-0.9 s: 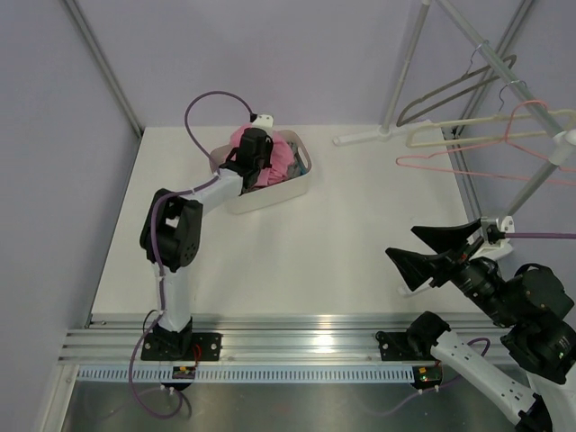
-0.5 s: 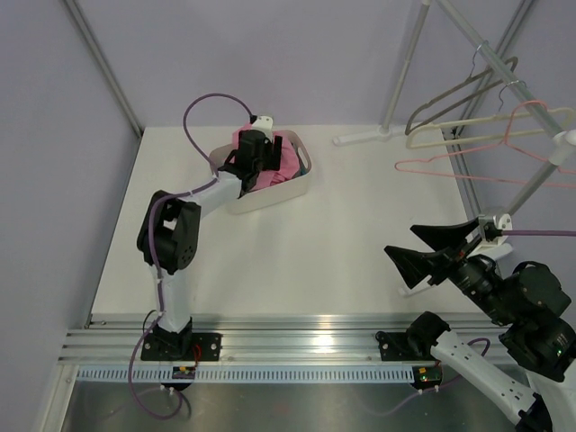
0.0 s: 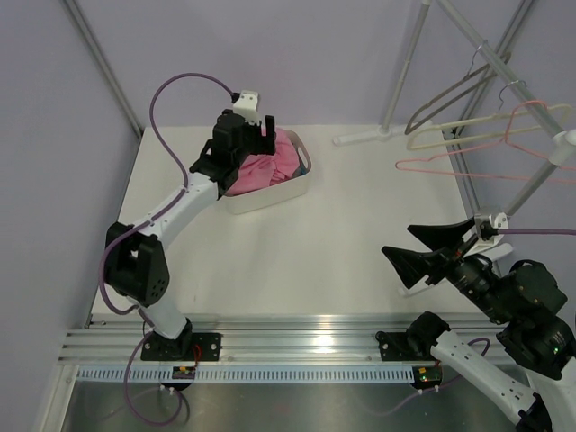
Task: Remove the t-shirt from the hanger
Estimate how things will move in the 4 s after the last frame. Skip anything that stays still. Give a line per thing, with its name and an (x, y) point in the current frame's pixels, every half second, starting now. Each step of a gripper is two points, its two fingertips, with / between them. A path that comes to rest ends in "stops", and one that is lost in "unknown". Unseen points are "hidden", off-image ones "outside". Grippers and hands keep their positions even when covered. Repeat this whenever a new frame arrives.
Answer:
robot's left gripper: (249, 130)/(274, 134) (278, 142)/(278, 142) (278, 163)/(278, 163) (247, 140)/(276, 144) (237, 173)/(238, 173) (251, 174)/(251, 174) (217, 146)/(250, 147) (241, 217)/(269, 229) (242, 228)/(268, 242)
robot's right gripper: (384, 245)/(408, 225) (381, 247)/(405, 227) (383, 250)/(406, 229) (385, 252)/(408, 230) (384, 251)/(407, 230) (382, 250)/(405, 229) (367, 223)/(395, 212) (342, 226)/(372, 224) (351, 237)/(378, 231)

